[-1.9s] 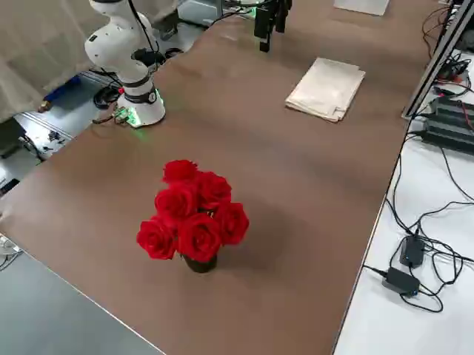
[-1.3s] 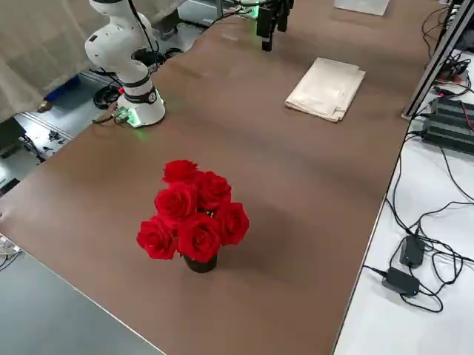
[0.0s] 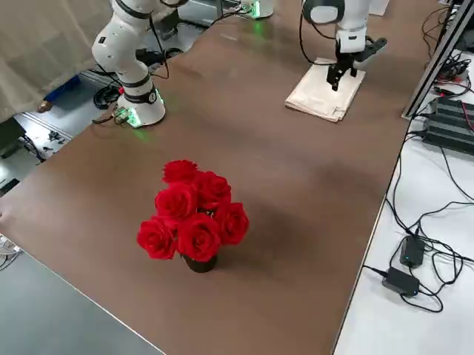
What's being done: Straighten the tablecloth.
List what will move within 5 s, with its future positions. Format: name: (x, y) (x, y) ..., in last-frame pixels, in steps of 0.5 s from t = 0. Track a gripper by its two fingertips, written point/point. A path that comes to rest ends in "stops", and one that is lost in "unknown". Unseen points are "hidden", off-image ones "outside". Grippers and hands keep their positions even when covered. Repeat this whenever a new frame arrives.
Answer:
robot's left gripper: outside (388, 5)/(393, 1) (386, 11)/(391, 8) (380, 29)/(385, 26) (373, 40)/(379, 36) (368, 44)/(373, 41) (348, 54)/(354, 50) (351, 55)/(358, 51) (349, 64)/(356, 60) (352, 68)/(358, 64) (351, 70)/(356, 67)
robot's right gripper: (336, 90)/(353, 77) (334, 110)/(349, 98) (332, 120)/(343, 111) (333, 122)/(343, 113) (333, 120)/(341, 114) (336, 117)/(337, 116) stops

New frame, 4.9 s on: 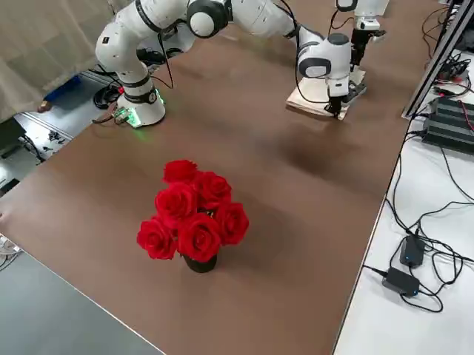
cream tablecloth: (326, 89) (326, 89) (326, 89) (325, 87) (324, 86) (323, 84) (310, 83) (303, 83) stops
robot's left gripper: (351, 70)/(356, 66) (352, 71)/(354, 69) (350, 70)/(351, 70) (344, 58)/(344, 58) (331, 51)/(331, 51) (314, 43)/(315, 43) (298, 43)/(299, 43) (285, 43)/(287, 43) (284, 34)/(296, 32) (334, 2)/outside outside
robot's right gripper: (337, 116)/(337, 116) (337, 116)/(337, 116) (337, 116)/(337, 116) (337, 116)/(337, 116) (336, 116)/(337, 116) (336, 117)/(337, 117) (336, 117)/(337, 117) (336, 117)/(337, 117) (336, 117)/(337, 117) (338, 113)/(345, 107) (335, 102)/(349, 89)

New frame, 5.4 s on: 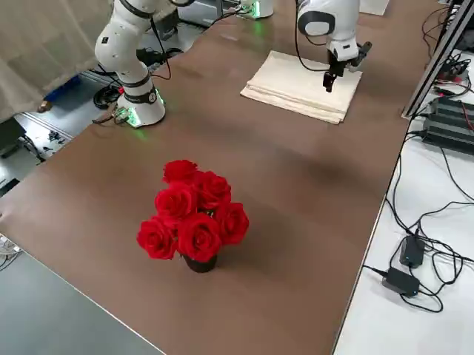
cream tablecloth: (304, 86) (304, 86) (304, 86) (304, 86) (304, 86) (304, 86) (305, 86) (305, 86) (305, 86) (305, 96) (304, 106)
robot's right gripper: (329, 91)/(340, 76) (318, 92)/(329, 74) (304, 100)/(312, 80) (295, 103)/(302, 84) (292, 107)/(300, 88) (290, 110)/(298, 92) (291, 106)/(298, 88) (294, 103)/(299, 90) (296, 98)/(297, 97) (298, 101)/(298, 101) (298, 115)/(298, 114)

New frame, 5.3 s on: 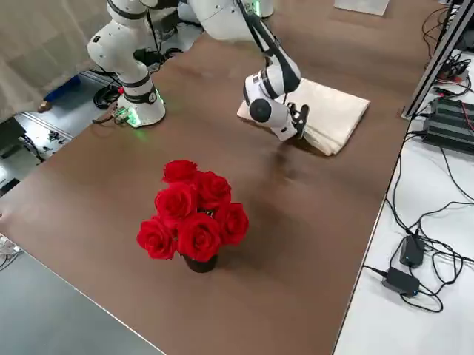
cream tablecloth: (304, 112) (298, 119) (292, 126) (287, 132) stops
robot's right gripper: (293, 121)/(293, 120) (284, 133)/(284, 132) (279, 143)/(279, 142) (277, 144)/(277, 143) (278, 152)/(279, 137) (283, 151)/(283, 128) (281, 150)/(283, 127) (271, 155)/(277, 133) (270, 154)/(277, 134) (271, 149)/(278, 132) (272, 149)/(278, 133)

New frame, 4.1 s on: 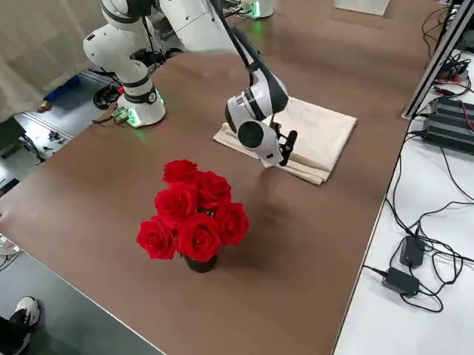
cream tablecloth: (287, 134) (287, 134) (287, 134) (287, 134) (287, 134) (287, 134) (287, 134) (287, 133) (287, 133) (287, 132) (292, 122)
robot's right gripper: (270, 153)/(277, 134) (272, 148)/(278, 132) (272, 149)/(278, 133) (272, 151)/(278, 135) (272, 151)/(278, 135) (274, 152)/(280, 136) (274, 147)/(279, 138) (277, 138)/(277, 138) (281, 126)/(281, 125) (291, 91)/(292, 90) (306, 55)/(306, 54)

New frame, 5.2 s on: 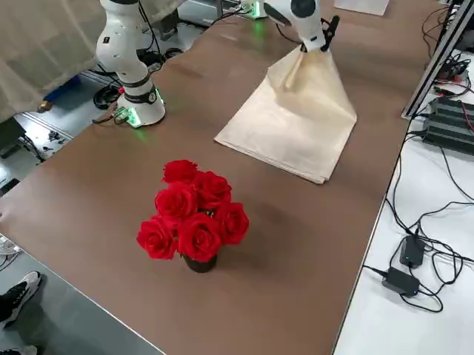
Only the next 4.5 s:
cream tablecloth: (293, 118) (296, 112) (298, 105) stops
robot's right gripper: (311, 42)/(311, 41) (318, 29)/(318, 29) (321, 29)/(321, 28) (323, 30)/(329, 17) (326, 34)/(335, 13) (330, 38)/(338, 15) (314, 55)/(319, 33) (287, 62)/(293, 44) (253, 52)/(268, 34) (246, 51)/(263, 34)

